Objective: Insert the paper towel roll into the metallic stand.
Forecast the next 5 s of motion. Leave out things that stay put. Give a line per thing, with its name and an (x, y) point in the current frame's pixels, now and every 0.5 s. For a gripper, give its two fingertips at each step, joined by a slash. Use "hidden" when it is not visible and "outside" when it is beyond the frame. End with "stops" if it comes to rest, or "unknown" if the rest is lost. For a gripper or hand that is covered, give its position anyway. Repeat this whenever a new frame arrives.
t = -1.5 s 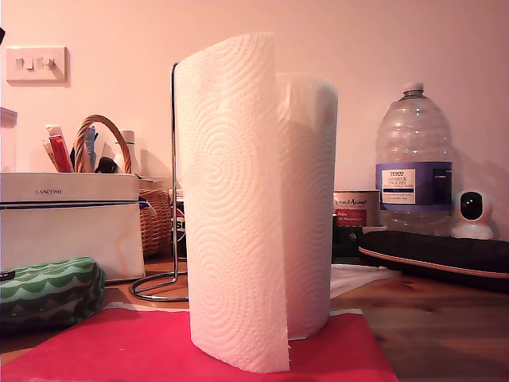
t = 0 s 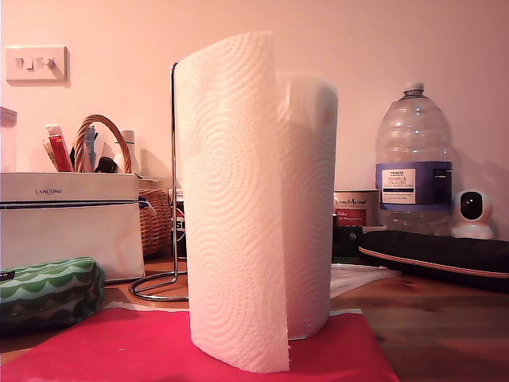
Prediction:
white paper towel roll: (258, 204) (258, 204) (258, 204) (258, 204) (258, 204) (258, 203) (260, 200) (262, 197) (270, 197) (279, 150) (290, 90)
red mat with white edge: (216, 350) (216, 350) (216, 350) (216, 350) (216, 350) (216, 350) (216, 350) (218, 350) (225, 351) (231, 351) (231, 351)
left gripper: outside outside outside outside outside outside outside outside (163, 126)/(157, 123) (162, 151)/(156, 148) (170, 182)/(160, 178)
right gripper: outside outside outside (308, 83)/(355, 100) (299, 82)/(350, 100) (294, 87)/(343, 102) (306, 100)/(338, 106) (317, 111)/(336, 109) (325, 110)/(345, 107) (330, 107)/(352, 104) outside

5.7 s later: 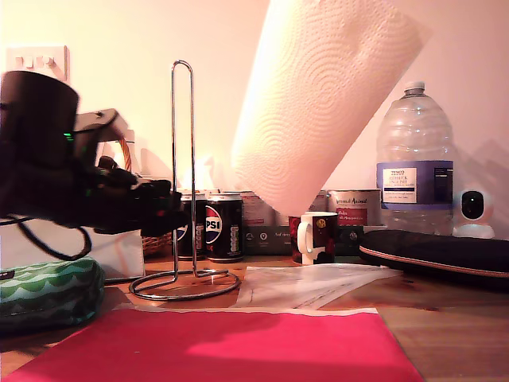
white paper towel roll: (319, 76) (319, 76) (327, 78) (342, 82) (349, 85) (350, 86) (360, 87) (373, 88) (373, 88) (379, 61) (375, 33)
chrome wire stand: (185, 195) (185, 194) (198, 191) (221, 173) (225, 142) (216, 118) (224, 120) (260, 129) (261, 142) (258, 168) (256, 187)
clear plastic bag: (309, 286) (309, 286) (309, 285) (313, 283) (317, 279) (316, 282) (315, 290) stops
left gripper: (189, 219)/(169, 215) (193, 218)/(181, 215) (202, 218)/(196, 215) (223, 202)/(218, 199) (225, 171)/(220, 168) (216, 144)/(212, 141) (226, 148)/(221, 145) (264, 159)/(258, 156) (265, 168)/(260, 165) (262, 197)/(257, 194) (261, 219)/(255, 216)

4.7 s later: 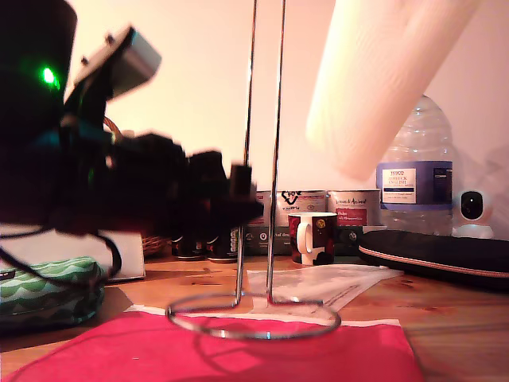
white paper towel roll: (382, 48) (371, 23) (364, 8) hidden hidden hidden (251, 0) (260, 3) (270, 7) (269, 8) (264, 17)
chrome wire stand: (260, 179) (253, 191) (249, 199) (251, 199) (250, 199) (248, 199) (248, 199) (243, 190) (235, 178) (228, 173) (220, 171)
red mat with white edge: (239, 355) (238, 354) (239, 354) (240, 354) (239, 354) (237, 353) (236, 353) (225, 351) (209, 346) (203, 343) (205, 341)
clear plastic bag: (314, 290) (313, 288) (313, 286) (313, 286) (313, 286) (313, 286) (313, 286) (310, 285) (306, 282) stops
left gripper: (264, 210)/(258, 207) (259, 226)/(254, 222) (257, 236)/(252, 233) (261, 238)/(255, 235) (260, 240)/(254, 237) (258, 241)/(252, 238) (257, 242)/(252, 239) (247, 252)/(247, 238) (231, 262)/(238, 231) (220, 262)/(230, 226) (214, 261)/(231, 222)

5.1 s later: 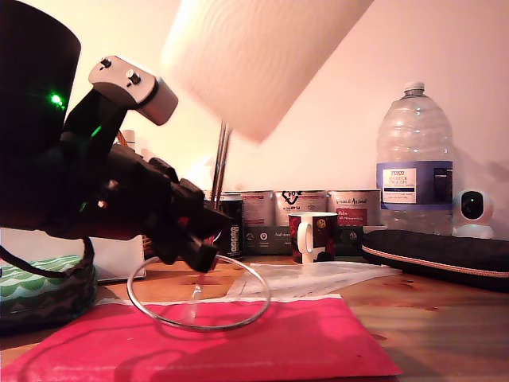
white paper towel roll: (262, 20) (274, 31) (276, 37) (279, 40) (281, 44) (283, 54) (285, 64) (287, 70) (281, 88) (273, 107) (264, 125)
chrome wire stand: (219, 170) (235, 191) (242, 200) (247, 204) (247, 203) (248, 203) (249, 202) (251, 200) stops
red mat with white edge: (205, 341) (207, 341) (217, 345) (224, 347) stops
left gripper: (213, 261)/(231, 221) (244, 248)/(255, 234) (266, 244)/(255, 235) (280, 252)/(250, 232) (286, 259)/(243, 231) (277, 263)/(237, 235) (267, 267)/(231, 239) (220, 262)/(192, 237) (191, 190)/(168, 181) (167, 100)/(148, 110) (146, 27)/(131, 53)

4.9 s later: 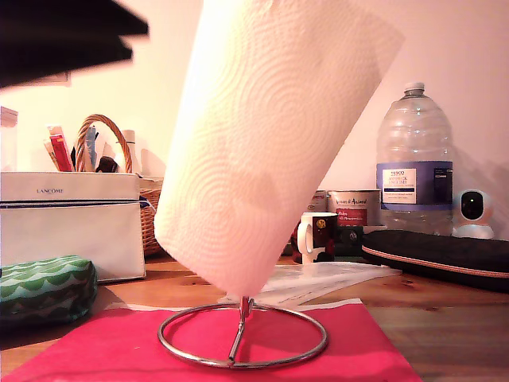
white paper towel roll: (266, 123) (252, 134) (238, 145) (233, 148) (231, 148) (233, 190) (235, 208) stops
chrome wire stand: (248, 198) (245, 197) (243, 197) (240, 201) stops
left gripper: (148, 29)/(132, 54) (140, 22)/(125, 49) (133, 15)/(118, 43) (133, 15)/(118, 43) (133, 15)/(118, 43) (133, 15)/(118, 43) (134, 6)/(122, 17) (129, 0)/(118, 1) (115, 5)/(107, 10) (99, 14)/(96, 23) (81, 38)/(79, 45)
right gripper: outside outside (272, 32)/(296, 33) (262, 33)/(286, 35) (256, 13)/(289, 16) (249, 4)/(284, 10) outside outside outside outside outside

